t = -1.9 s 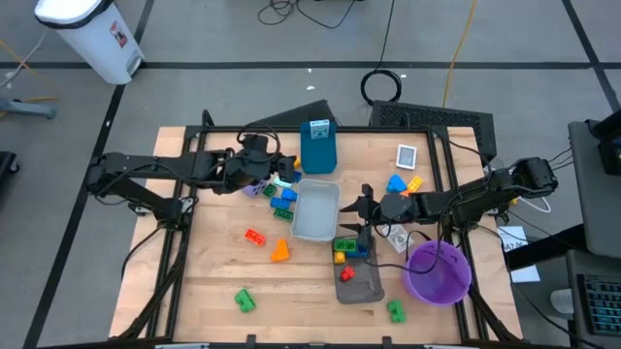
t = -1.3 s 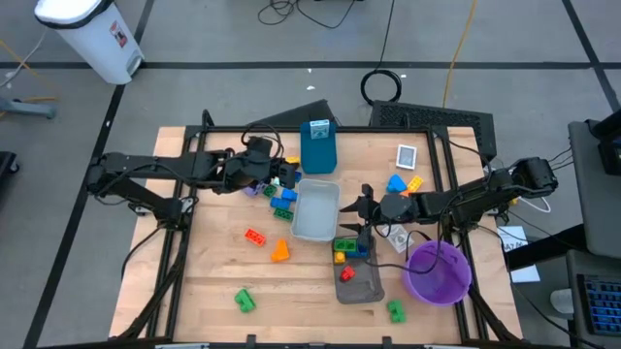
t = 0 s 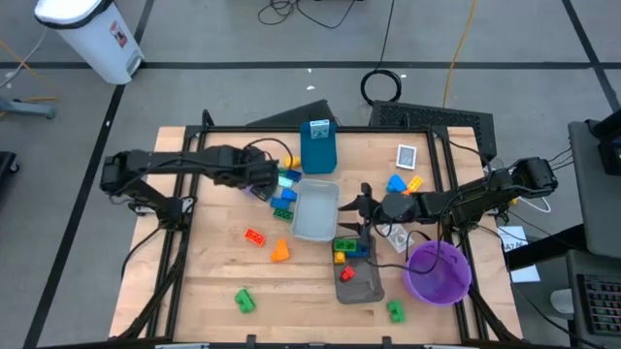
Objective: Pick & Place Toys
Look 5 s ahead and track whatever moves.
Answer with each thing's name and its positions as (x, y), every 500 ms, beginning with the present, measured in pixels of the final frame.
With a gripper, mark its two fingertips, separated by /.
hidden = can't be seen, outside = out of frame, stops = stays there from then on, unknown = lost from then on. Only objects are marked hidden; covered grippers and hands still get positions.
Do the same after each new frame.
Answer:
purple foam die: (254, 180) (254, 179) (254, 178) (254, 177) (256, 177) (259, 178) (261, 179) (264, 180) (264, 180) (263, 175) (270, 178)
robot's left gripper: (241, 171)/(254, 180) (235, 160)/(247, 170) (236, 169)/(246, 177) (243, 167)/(252, 172) (242, 165)/(252, 169) (245, 165)/(257, 171) (248, 167)/(260, 174) (252, 171)/(262, 177) (258, 174)/(260, 177) (258, 166)/(260, 168) (266, 170)/(267, 173)

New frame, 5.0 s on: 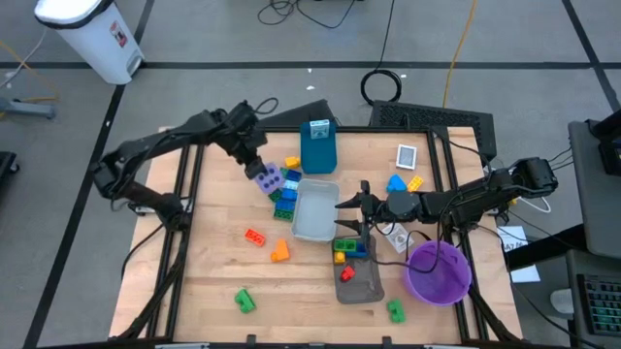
purple foam die: (270, 178) (293, 195) (320, 214) (315, 210) stops
robot's left gripper: (266, 170)/(267, 173) (291, 182)/(291, 183) (304, 190)/(304, 190) (301, 189)/(300, 192) (321, 199)/(317, 211) (325, 186)/(320, 206) (332, 185)/(327, 205) (330, 154)/(323, 169) (335, 158)/(324, 165) (338, 174)/(326, 177) (322, 166)/(325, 186)
robot's right gripper: (334, 220)/(335, 207) (333, 217)/(334, 204) (333, 217)/(333, 203) (333, 216)/(333, 203) (333, 215)/(333, 202) (333, 216)/(333, 202) (332, 214)/(333, 200) (332, 200)/(334, 186) (332, 197)/(334, 183) (333, 200)/(335, 187) (332, 218)/(332, 205)

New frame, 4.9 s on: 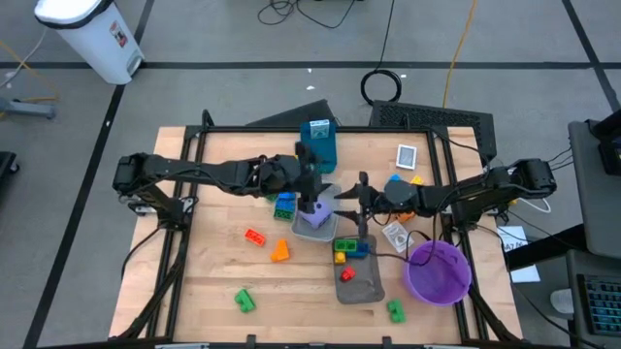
purple foam die: (315, 210) (315, 210) (318, 212) (319, 211) (320, 207) (321, 203) (324, 197) (327, 190) stops
light grey plastic container: (316, 211) (317, 212) (320, 213) (322, 212) (323, 210) (324, 207) (327, 200) stops
robot's left gripper: (329, 161)/(331, 182) (313, 199)/(313, 218) (316, 217)/(316, 227) (320, 224)/(319, 232) (320, 227)/(319, 234) (317, 217)/(317, 224) (317, 210)/(318, 220) (319, 202)/(321, 220) (322, 207)/(322, 225) (325, 203)/(325, 218) (324, 200)/(326, 214)
robot's right gripper: (333, 212)/(333, 199) (328, 225)/(328, 212) (328, 219)/(328, 211) stops

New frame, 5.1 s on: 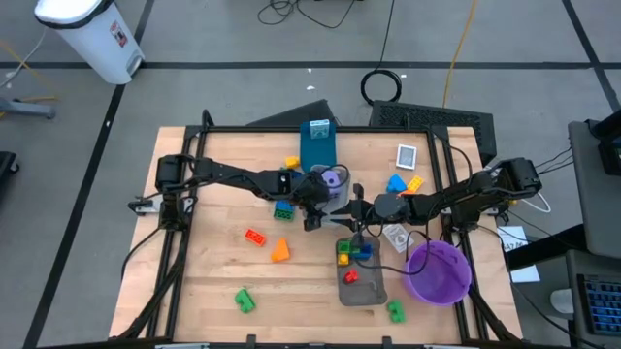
robot's left gripper: (324, 199)/(326, 214) (324, 196)/(327, 214) (325, 194)/(327, 212) (303, 167)/(304, 190) (303, 191)/(302, 211) (306, 203)/(303, 223) (301, 201)/(300, 221) (275, 171)/(283, 187) (261, 173)/(273, 184) (269, 185)/(279, 197) (265, 184)/(276, 196)
robot's right gripper: (330, 219)/(330, 214) (330, 219)/(330, 214) (330, 219)/(330, 214) (327, 215)/(327, 210) (325, 207)/(326, 201) (331, 197)/(331, 191) (329, 195)/(330, 190) (315, 190)/(316, 185) stops

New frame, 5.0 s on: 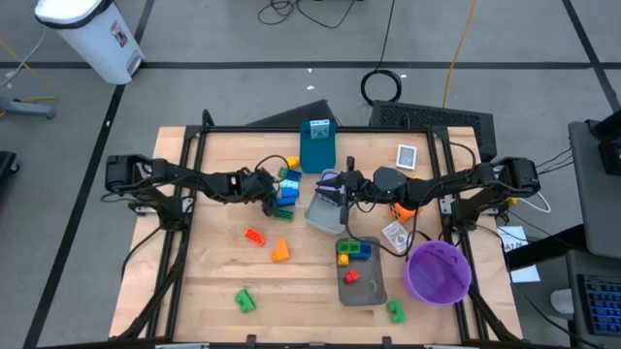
robot's left gripper: (265, 184)/(276, 196) (268, 187)/(273, 193) (284, 184)/(288, 192) (293, 192)/(293, 195) (286, 190)/(287, 204) (284, 185)/(288, 205) (283, 186)/(287, 206) (283, 190)/(286, 204) (284, 192)/(286, 200) (286, 193)/(287, 201) (289, 193)/(290, 202)
robot's right gripper: (315, 188)/(316, 183) (315, 188)/(316, 183) (314, 205)/(313, 199) (301, 219)/(299, 202) (299, 222)/(297, 199) stops

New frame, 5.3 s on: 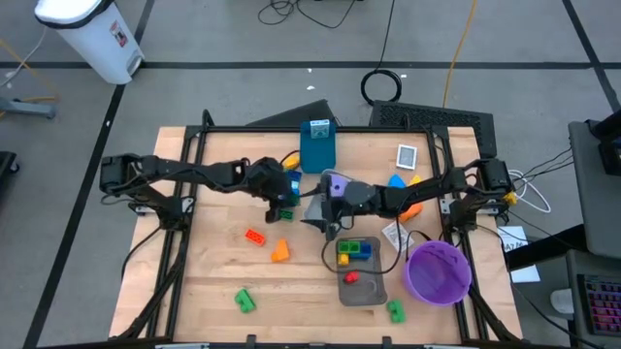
small dark green brick: (292, 199) (301, 207) (301, 207) (302, 205) (303, 205) (302, 207) (302, 209) (303, 207) (313, 203) (338, 222) (362, 241)
robot's left gripper: (296, 197)/(296, 205) (302, 205)/(300, 213) (303, 204)/(300, 213) (304, 203)/(301, 211) (304, 203)/(301, 211) (302, 206)/(299, 213) (302, 206)/(299, 214) (304, 196)/(299, 212) (277, 164)/(275, 185) (261, 172)/(259, 193) (266, 188)/(264, 207)
robot's right gripper: (300, 219)/(299, 197) (304, 210)/(304, 192) (303, 214)/(302, 203) (302, 216)/(301, 210) (302, 215)/(301, 208) (302, 214)/(301, 203) (302, 212)/(301, 207) (301, 211)/(301, 206) (316, 201)/(317, 195) (349, 219)/(350, 212) (368, 256)/(368, 249)

